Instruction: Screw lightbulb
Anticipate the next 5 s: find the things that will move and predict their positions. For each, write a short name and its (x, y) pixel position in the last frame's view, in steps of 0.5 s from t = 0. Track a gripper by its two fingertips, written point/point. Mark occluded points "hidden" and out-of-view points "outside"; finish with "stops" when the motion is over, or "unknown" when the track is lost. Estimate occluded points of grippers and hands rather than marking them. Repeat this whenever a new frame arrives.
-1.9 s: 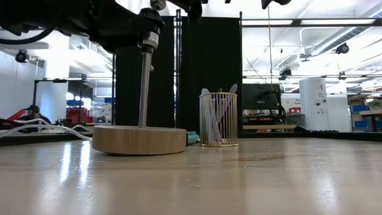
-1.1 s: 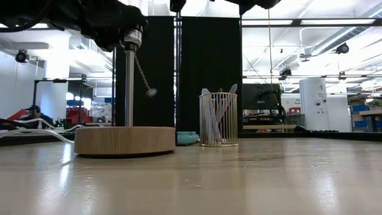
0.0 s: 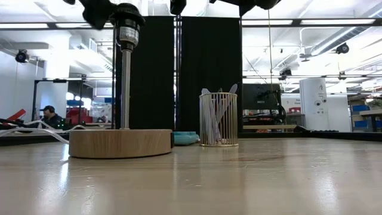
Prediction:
lamp with round wooden base: (124, 94) (124, 94) (124, 94) (124, 94) (124, 94) (123, 94) (122, 94) (123, 92) (134, 87) (155, 60) (157, 42)
robot's left gripper: (131, 15)/outside (99, 34)/(84, 8) (101, 70)/(90, 52) (114, 87)/(108, 75) (125, 86)/(120, 67) (128, 74)/(125, 57) (136, 58)/(139, 40) (141, 40)/(142, 27) (160, 34)/(158, 22) outside outside

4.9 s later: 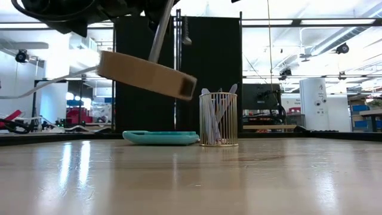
lamp with round wooden base: (158, 43) (157, 39) (155, 34) (155, 31) (159, 31) (151, 37) (157, 55) (149, 65) (155, 72) (158, 77) (162, 82)
white light bulb: hidden hidden hidden hidden hidden hidden hidden hidden (170, 6) (178, 12) (186, 19)
robot's left gripper: outside outside outside outside outside outside (173, 19)/(174, 15) (164, 34)/(166, 32) (167, 46)/(170, 45) (170, 55)/(172, 55) (174, 63)/(177, 63)
robot's right gripper: outside outside outside outside outside outside outside outside (161, 9)/(168, 14) (173, 23)/(181, 28) (175, 29)/(183, 34)

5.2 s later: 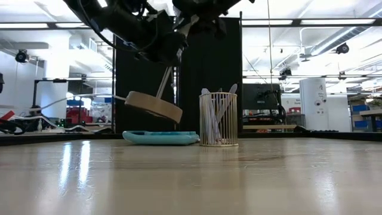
lamp with round wooden base: (163, 84) (169, 72) (176, 60) (177, 48) (170, 36) (168, 25) (161, 19) (156, 17) (156, 32) (156, 47) (158, 58)
white light bulb: (189, 21) hidden hidden hidden hidden hidden hidden hidden hidden hidden (180, 1)
gold wire holder with utensils: (218, 118) (224, 118) (229, 118) stops
robot's left gripper: (177, 63)/(180, 63) (183, 56)/(185, 55) (190, 36)/(193, 35) (193, 20)/(194, 17) outside outside outside outside outside (173, 24)/(176, 23) (173, 41)/(176, 40)
robot's right gripper: (176, 29)/(185, 35) (169, 8)/(181, 20) outside outside outside outside outside outside outside outside (173, 4)/(179, 10)

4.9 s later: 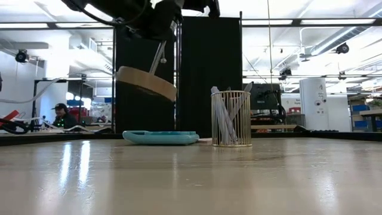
lamp with round wooden base: (156, 59) (164, 58) (169, 45) (166, 31) (163, 24) (162, 21) (158, 22) (153, 27) (157, 37) (163, 41) (168, 40)
robot's left gripper: (171, 38)/(174, 38) (178, 40)/(180, 39) (184, 20)/(186, 17) outside outside outside outside outside (178, 14)/(180, 13) (181, 25)/(183, 25) (191, 15)/(193, 12)
robot's right gripper: (172, 2)/(177, 8) outside/(177, 7) outside outside outside outside outside outside outside outside outside

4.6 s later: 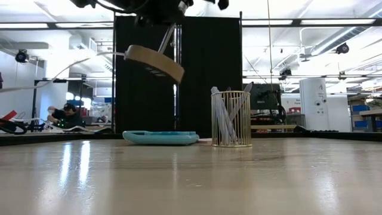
lamp with round wooden base: (164, 42) (169, 39) (173, 36) (175, 34) (175, 33) (176, 33) (176, 33) (175, 34) (174, 36) (167, 41) (157, 47)
robot's left gripper: (183, 23)/(185, 22) (194, 12)/(195, 9) (202, 1)/outside outside outside outside outside outside (197, 3)/outside (177, 20)/(179, 18) (166, 34)/(169, 33)
robot's right gripper: outside outside outside outside outside outside outside outside outside outside outside/(176, 3)

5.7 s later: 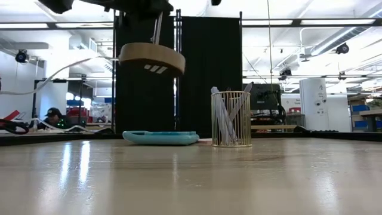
lamp with round wooden base: (156, 37) (155, 37) (163, 58) (171, 78) (167, 90) (155, 97) (152, 97) stops
white light bulb: hidden hidden hidden (200, 4) (181, 4) (150, 4) (153, 4) stops
robot's left gripper: (169, 12)/(172, 10) outside (189, 27)/(192, 23) (198, 58)/(201, 55) (192, 62)/(195, 59) (177, 75)/(180, 73) (162, 64)/(164, 56) (153, 68)/(154, 60) (137, 68)/(132, 54) (144, 72)/(137, 56) (150, 87)/(146, 76)
robot's right gripper: outside outside outside outside outside outside/(238, 7) outside/(226, 11) outside/(198, 20) outside/(189, 12) outside/(189, 15) outside/(183, 17)

